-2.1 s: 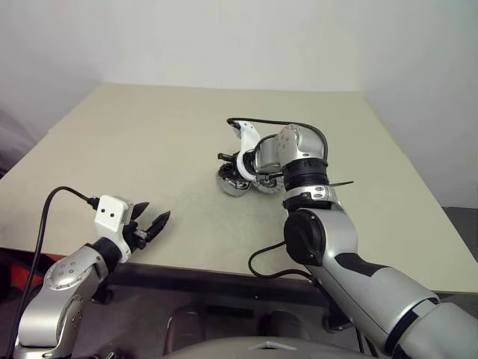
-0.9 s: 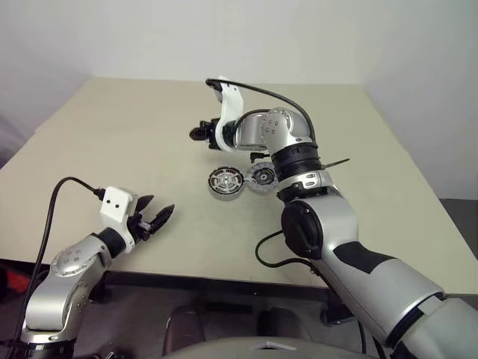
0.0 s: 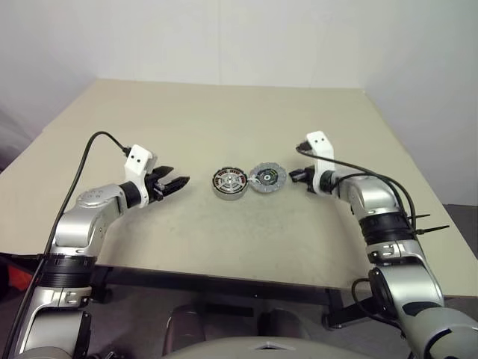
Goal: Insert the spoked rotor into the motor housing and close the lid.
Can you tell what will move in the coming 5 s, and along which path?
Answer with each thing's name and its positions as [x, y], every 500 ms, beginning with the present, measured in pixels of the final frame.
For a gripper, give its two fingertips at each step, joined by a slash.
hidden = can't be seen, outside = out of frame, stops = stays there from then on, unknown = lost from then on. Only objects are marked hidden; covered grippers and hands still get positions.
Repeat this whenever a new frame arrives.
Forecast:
round gray motor lid: [267, 177] [251, 166] [262, 172] [264, 172] [251, 165] [239, 169] [229, 175] stops
left gripper: [175, 168]/[190, 177] [171, 168]/[187, 179] [168, 167]/[184, 177] [169, 167]/[185, 177] [168, 168]/[184, 178] [163, 170]/[180, 180] [158, 170]/[176, 180] [156, 168]/[174, 178] stops
right gripper: [289, 175]/[291, 173] [257, 157]/[258, 155] [242, 154]/[244, 153] [273, 155]/[276, 154] [255, 167]/[256, 166] [237, 173]/[239, 171] [226, 179]/[228, 177] [219, 175]/[229, 165] [212, 171]/[231, 152] [210, 176]/[229, 158] [211, 177]/[229, 160]

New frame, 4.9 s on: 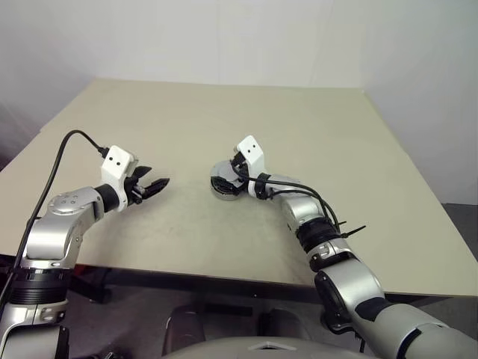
round gray motor lid: [229, 175] [230, 176] [230, 178] [228, 181] [227, 182] stops
left gripper: [152, 168]/[170, 178] [152, 168]/[170, 178] [152, 168]/[170, 179] [152, 170]/[170, 181] [150, 171]/[168, 182] [152, 172]/[170, 182] [165, 167]/[183, 174] [187, 171]/[195, 173] [206, 165]/[211, 165] [219, 176]/[223, 174] [222, 180]/[225, 179]
right gripper: [211, 177]/[229, 160] [214, 175]/[229, 161] [213, 178]/[227, 165] [212, 181]/[226, 166] [211, 182]/[225, 167] [211, 184]/[224, 167] [212, 186]/[225, 169] stops

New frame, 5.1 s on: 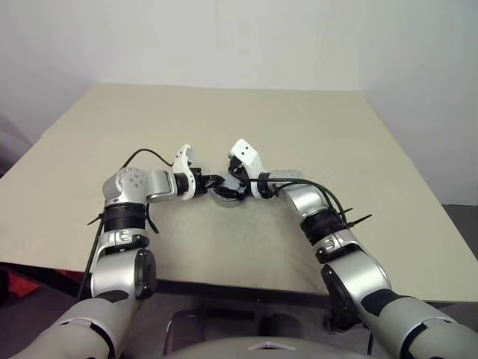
left gripper: [222, 180]/[225, 179] [227, 183]/[230, 182] [227, 177]/[231, 176] [229, 183]/[234, 182] [214, 157]/[218, 156] [198, 155]/[202, 153] [192, 163]/[196, 162] [190, 163]/[195, 161] [189, 162]/[193, 160] [191, 163]/[196, 162] [192, 166]/[196, 165]
right gripper: [213, 189]/[227, 171] [215, 194]/[229, 172] [217, 185]/[229, 165] [239, 152]/[258, 140] [232, 162]/[249, 147] [225, 176]/[241, 159] [220, 188]/[235, 168] [219, 187]/[234, 168] stops

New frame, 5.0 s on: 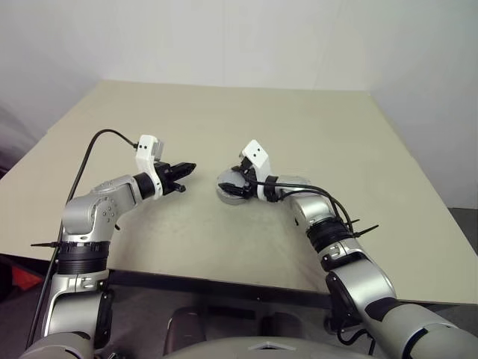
round gray motor lid: [235, 184] [235, 184] [235, 184] [235, 184] [235, 184] [237, 183] [236, 185] [238, 186] [241, 186] stops
left gripper: [192, 166]/[196, 165] [191, 166]/[196, 165] [200, 170]/[204, 168] [210, 174]/[214, 172] [219, 177]/[223, 175] [222, 178]/[226, 177] [221, 179]/[225, 177] [221, 180]/[225, 179] [224, 182]/[229, 181] [226, 185]/[231, 184] [226, 187]/[231, 186]
right gripper: [218, 185]/[231, 168] [219, 184]/[232, 168] [219, 184]/[231, 168] [218, 185]/[231, 168] [218, 185]/[231, 168] [219, 182]/[235, 165] [216, 180]/[230, 161] [224, 167]/[241, 155] [241, 152]/[258, 151] [255, 159]/[264, 166] [260, 177]/[269, 185]

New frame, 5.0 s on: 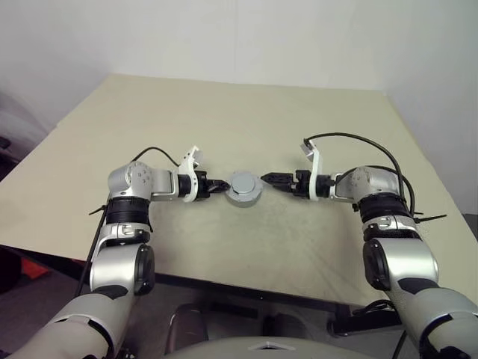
round silver motor housing: [243, 191] [238, 191] [233, 190] [230, 186] [229, 184] [228, 181] [220, 172] [212, 143] [207, 144] [196, 147] [198, 147]
round gray motor lid: [244, 186] [238, 185] [233, 184] [230, 181] [229, 178] [228, 177] [219, 167] [211, 138] [206, 139] [195, 141] [198, 141]
left gripper: [226, 187]/[231, 186] [223, 187]/[228, 186] [218, 186]/[223, 185] [216, 185]/[220, 184] [216, 185]/[219, 185] [216, 181]/[220, 180] [205, 159]/[209, 157] [176, 149]/[179, 146] [171, 151]/[174, 142] [196, 159]/[199, 133] [190, 155]/[193, 129]
right gripper: [260, 177]/[269, 185] [243, 184]/[252, 191] [233, 181]/[244, 190] [226, 177]/[237, 188] [225, 173]/[235, 186] [227, 170]/[237, 184] [221, 161]/[229, 175] [216, 133]/[220, 149] [211, 133]/[216, 149] [200, 134]/[206, 150] [202, 132]/[208, 149]

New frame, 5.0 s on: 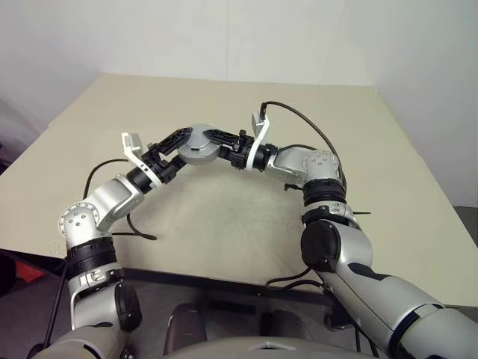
round silver motor housing: [198, 147] [200, 144] [201, 146] [179, 148] [128, 171] [125, 178] [133, 180] [140, 182] stops
round gray motor lid: [198, 141] [200, 140] [201, 141] [179, 144] [128, 167] [125, 174] [133, 177] [140, 179] stops
left gripper: [190, 155]/[193, 129] [193, 153]/[197, 135] [193, 154]/[197, 136] [174, 156]/[176, 138] [125, 177]/[122, 161] [124, 184]/[121, 169] [158, 186]/[158, 177] [193, 189]/[196, 184] [192, 180]/[200, 179] [186, 175]/[202, 178] [181, 170]/[202, 177]
right gripper: [202, 132]/[208, 149] [205, 131]/[210, 148] [202, 129]/[209, 149] [214, 123]/[226, 142] [222, 124]/[233, 143] [220, 125]/[231, 144] [222, 133]/[231, 146] [224, 141]/[231, 148] [241, 162]/[247, 161] [250, 178]/[255, 167] [255, 190]/[261, 171]

